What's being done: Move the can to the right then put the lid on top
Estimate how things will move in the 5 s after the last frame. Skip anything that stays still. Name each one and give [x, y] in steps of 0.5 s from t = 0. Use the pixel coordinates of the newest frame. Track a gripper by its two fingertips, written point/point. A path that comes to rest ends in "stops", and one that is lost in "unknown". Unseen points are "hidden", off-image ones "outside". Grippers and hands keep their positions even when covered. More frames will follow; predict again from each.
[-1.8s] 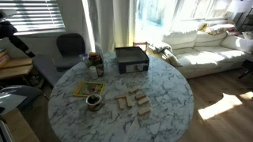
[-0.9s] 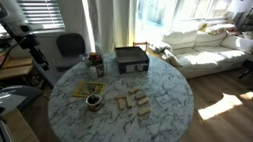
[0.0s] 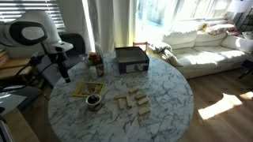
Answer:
orange-labelled tin can: [94, 103] [94, 103] [94, 103] [94, 103] [94, 103] [95, 102] [98, 101] [99, 94] [102, 88] [107, 89] [109, 90]
gripper: [69, 82]/[67, 76] [76, 87]/[75, 80] [85, 91]/[83, 83] [86, 92]/[85, 83] [92, 97]/[92, 88] [95, 99]/[95, 94] [97, 96]/[97, 95] [98, 90]/[98, 89] [99, 84]/[99, 83] [106, 85]/[105, 84] [108, 85]/[106, 84]

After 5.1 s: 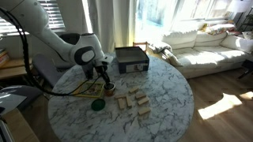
round green lid: [98, 105] [98, 105] [98, 105] [98, 105] [98, 105] [98, 105] [100, 106] [102, 103] [103, 97] [101, 86] [105, 85]
gripper: [109, 85]/[107, 83] [115, 90]/[114, 82] [109, 110]/[108, 98] [103, 112]/[100, 101] [104, 112]/[100, 101] [104, 114]/[101, 105] [104, 111]/[103, 110] [105, 109]/[105, 108] [107, 101]/[107, 101] [105, 89]/[105, 89] [107, 88]/[107, 88]

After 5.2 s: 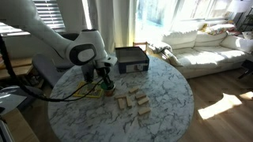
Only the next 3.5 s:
gripper: [110, 89]/[109, 89] [111, 89]/[111, 89] [110, 89]/[110, 89] [110, 89]/[110, 89] [111, 89]/[111, 89] [111, 90]/[111, 90] [114, 88]/[112, 85] [113, 77]/[108, 70]

